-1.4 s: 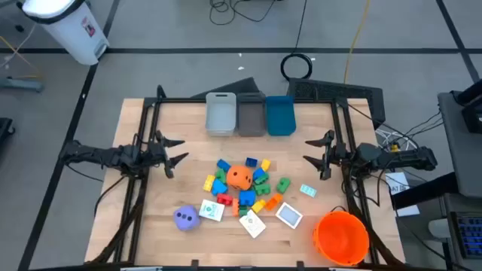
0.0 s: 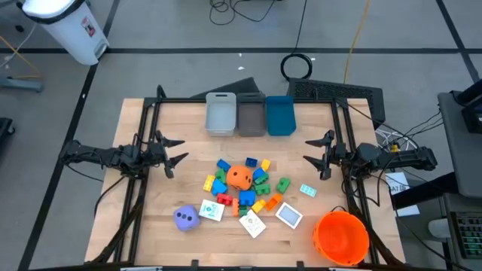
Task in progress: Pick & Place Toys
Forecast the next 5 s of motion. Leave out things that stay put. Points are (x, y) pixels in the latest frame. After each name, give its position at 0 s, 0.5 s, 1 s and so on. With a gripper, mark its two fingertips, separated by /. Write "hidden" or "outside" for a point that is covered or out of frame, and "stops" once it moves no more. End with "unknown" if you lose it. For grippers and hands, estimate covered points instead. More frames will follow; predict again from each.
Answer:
robot's right gripper: (303, 158)/(304, 145) (303, 158)/(304, 145) (303, 158)/(304, 144) (303, 158)/(304, 145) (303, 158)/(304, 144) (303, 158)/(304, 144) (303, 158)/(304, 145) (304, 155)/(303, 147) (316, 152)/(309, 143) (292, 193)/(286, 178) (288, 195)/(289, 181)

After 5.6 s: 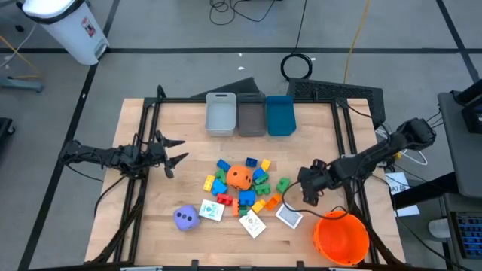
light blue brick: (308, 190) (308, 190) hidden hidden hidden (278, 115) (275, 118) (272, 121) stops
robot's right gripper: (303, 192)/(306, 180) (304, 192)/(306, 181) (302, 182)/(303, 177) (293, 170)/(295, 164) (275, 135)/(278, 130) (275, 114)/(278, 110) (270, 115)/(276, 110) (260, 123)/(265, 112) (267, 173)/(267, 159) (282, 187)/(281, 174) (287, 185)/(286, 173)

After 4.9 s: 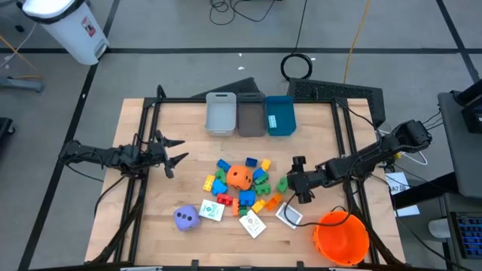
green block: (283, 184) (279, 182) (277, 183) (279, 181) (280, 180) (281, 176) (282, 176) (280, 175) stops
robot's right gripper: (288, 187)/(286, 175) (282, 176)/(284, 164) (279, 178)/(280, 168) (271, 178)/(272, 168) (276, 189)/(276, 179) (279, 171)/(281, 161) (279, 184)/(284, 172) (280, 182)/(283, 173) (280, 174)/(281, 172) (277, 168)/(278, 165) (278, 177)/(280, 165)

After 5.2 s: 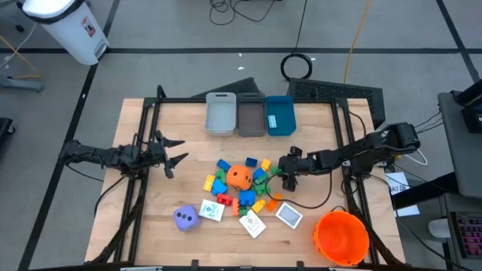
green block: (278, 171) (276, 169) (274, 130) (281, 112) (281, 114) (285, 112) stops
robot's right gripper: (278, 175)/(280, 166) (276, 171)/(277, 166) (271, 132)/(275, 128) (277, 116)/(281, 113) (276, 116)/(283, 110) (262, 142)/(267, 131) (271, 195)/(275, 181) (274, 201)/(277, 187) (279, 197)/(283, 185) (281, 191)/(282, 187) (280, 173)/(280, 173)

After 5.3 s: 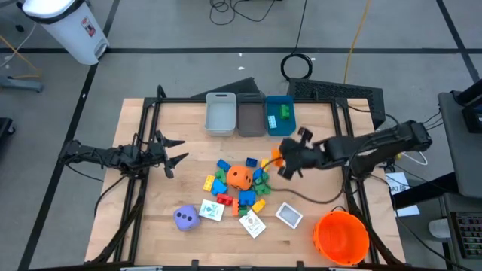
orange block: (277, 157) (280, 126) (282, 111) (278, 110) stops
robot's right gripper: (280, 148)/(280, 148) (278, 115)/(278, 115) (287, 105)/(288, 105) (280, 106)/(280, 106) (278, 106)/(284, 102) (263, 129)/(269, 120) (260, 191)/(259, 179) (265, 194)/(264, 182) (266, 192)/(266, 181) (263, 195)/(262, 185) (262, 194)/(261, 186)

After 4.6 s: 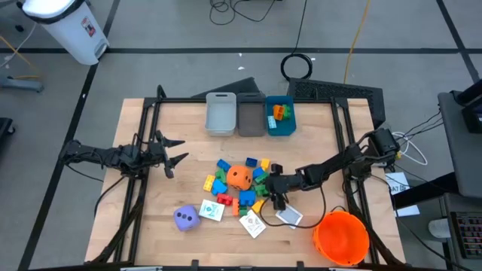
green block: (262, 190) (262, 189) (262, 181) (267, 151) (276, 117) (277, 119) (279, 121) hidden (282, 126) stops
robot's right gripper: (263, 195)/(262, 185) (262, 194)/(261, 185) (262, 187)/(262, 179) (264, 157)/(266, 149) (271, 122)/(276, 117) (272, 120)/(278, 116) (270, 121)/(279, 115) (253, 140)/(256, 130) (261, 161)/(264, 149) (265, 166)/(269, 155) (263, 169)/(266, 158)

